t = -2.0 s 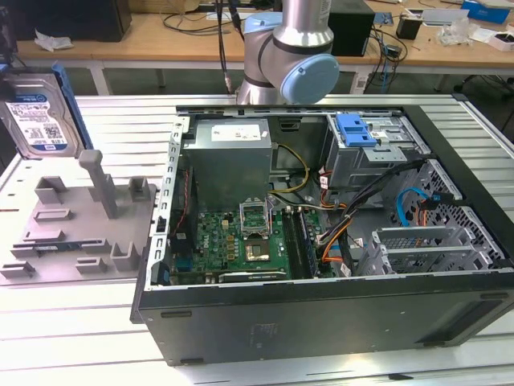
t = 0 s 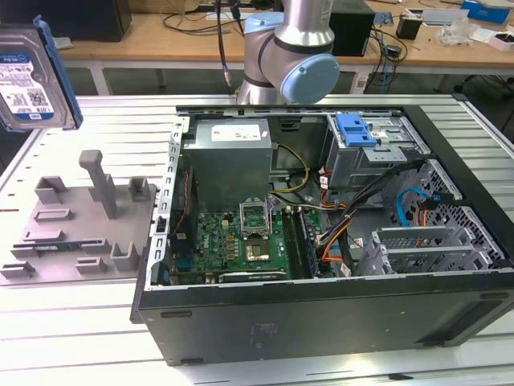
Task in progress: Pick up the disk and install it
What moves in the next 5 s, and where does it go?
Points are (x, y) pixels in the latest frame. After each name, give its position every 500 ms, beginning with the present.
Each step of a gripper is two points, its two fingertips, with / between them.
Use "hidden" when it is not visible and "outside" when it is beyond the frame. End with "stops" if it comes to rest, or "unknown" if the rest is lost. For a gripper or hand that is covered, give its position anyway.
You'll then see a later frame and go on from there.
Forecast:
hard disk in blue caddy: (25, 77) (22, 70) (21, 66) (22, 65) (24, 64) (29, 64) (44, 65) (61, 67) (78, 68) (97, 69) (113, 70)
gripper: outside outside outside outside outside (0, 38)/outside (16, 39)/(6, 47) (35, 40)/(26, 48) (53, 41)/(45, 49) (72, 41)/(65, 50) (94, 42)/(88, 51)

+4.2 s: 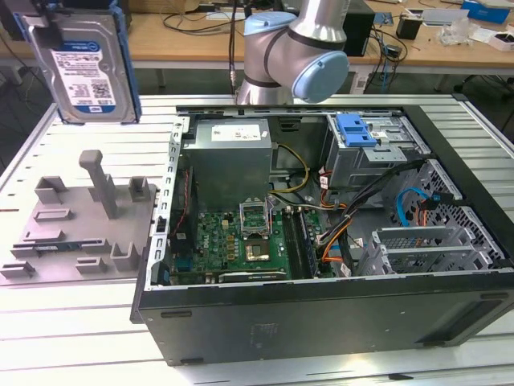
hard disk in blue caddy: (85, 68) (105, 69) (120, 70) (137, 72) (154, 76) (167, 82) (177, 87) (191, 92) (210, 100) (238, 109) (261, 117)
gripper: (60, 41)/(53, 49) (81, 41)/(74, 50) (100, 43)/(95, 51) (117, 44)/(112, 53) (134, 47)/(130, 57) (146, 53)/(143, 63) (157, 59)/(154, 69) (169, 64)/(167, 75) (187, 71)/(186, 82) (209, 79)/(209, 91) (235, 87)/(236, 100)

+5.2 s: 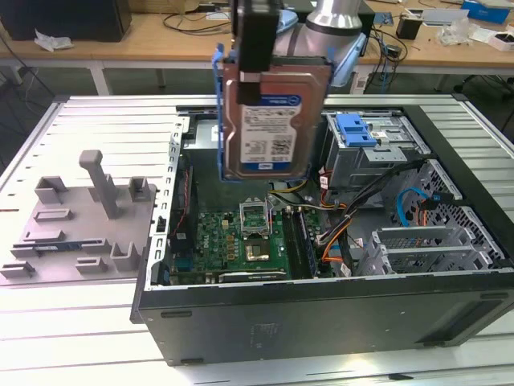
hard disk in blue caddy: (271, 121) (301, 129) (322, 134) (328, 135) (333, 136) (339, 138) (342, 138) (343, 139) (343, 139) (345, 141) (349, 144)
gripper: (243, 89)/(245, 103) (273, 97)/(276, 111) (301, 103)/(307, 118) (315, 106)/(322, 122) (316, 106)/(322, 122) (316, 106)/(323, 122) (316, 106)/(323, 122) (316, 106)/(323, 122) (317, 107)/(323, 122) (319, 107)/(325, 123) (320, 111)/(327, 128)

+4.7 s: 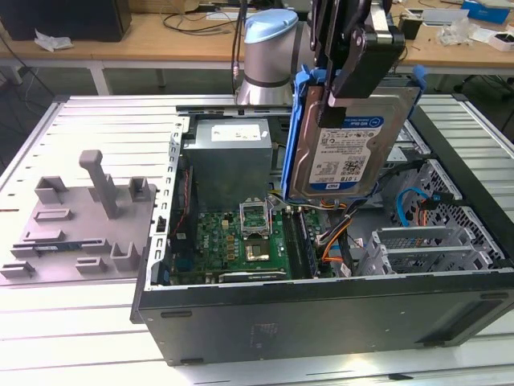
hard disk in blue caddy: (346, 142) (350, 146) (358, 150) (365, 154) (382, 156) (394, 160) (404, 163) (415, 164) (426, 165) (436, 166) (447, 167)
gripper: (319, 109)/(326, 125) (321, 113)/(328, 130) (328, 117)/(335, 135) (339, 122)/(347, 140) (355, 123)/(364, 142) (365, 126)/(375, 144) (377, 130)/(387, 149) (387, 132)/(398, 151) (397, 133)/(409, 153) (408, 134)/(420, 154) (420, 135)/(433, 154)

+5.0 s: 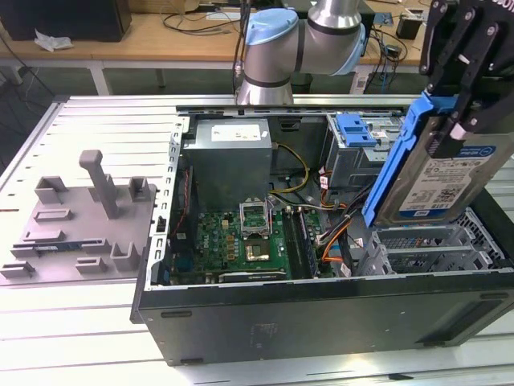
hard disk in blue caddy: (447, 167) (454, 167) (461, 168) (469, 168) (474, 168) (474, 168) (472, 169) (471, 171) (470, 172) (469, 175) (469, 176)
gripper: (420, 135)/(433, 154) (433, 135)/(447, 155) (445, 135)/(460, 155) (451, 135)/(467, 155) (453, 136)/(468, 155) (452, 136)/(467, 155) (450, 137)/(465, 156) (448, 138)/(463, 158) (448, 140)/(463, 159) (448, 142)/(463, 161) (447, 144)/(461, 164)

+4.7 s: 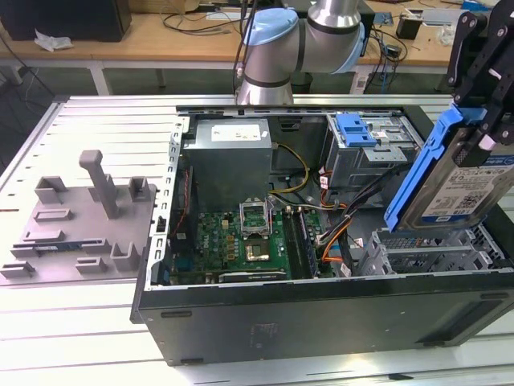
hard disk in blue caddy: (469, 175) (468, 177) (468, 178) (466, 180) (465, 181) (465, 183) (464, 185) (464, 186) stops
gripper: (447, 143)/(462, 162) (446, 145)/(461, 164) (445, 147)/(460, 166) (444, 148)/(459, 168) (444, 150)/(458, 169) (443, 151)/(457, 171) (442, 153)/(456, 172) (442, 155)/(456, 174) stops

